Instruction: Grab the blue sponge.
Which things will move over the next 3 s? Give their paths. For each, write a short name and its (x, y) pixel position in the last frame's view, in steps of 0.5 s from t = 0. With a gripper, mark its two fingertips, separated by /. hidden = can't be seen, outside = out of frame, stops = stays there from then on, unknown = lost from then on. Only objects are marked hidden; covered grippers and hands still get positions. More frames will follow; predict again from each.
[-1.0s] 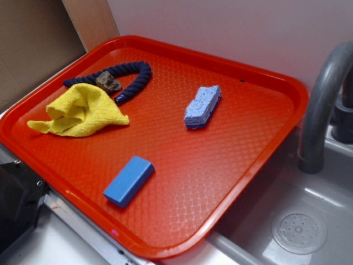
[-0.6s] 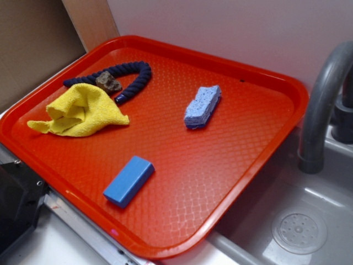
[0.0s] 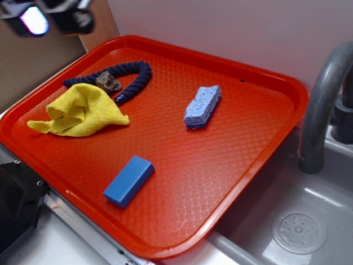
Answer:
blue sponge: (202, 107) (202, 107) (202, 107) (200, 106) (199, 107) (182, 100) (118, 54)
robot's right gripper: (52, 27)/(89, 24) (135, 43)/(172, 39) (175, 74)/(212, 75) (186, 92)/(223, 99) (201, 107)/(233, 115) (195, 116)/(221, 125) (138, 44)/(163, 47)

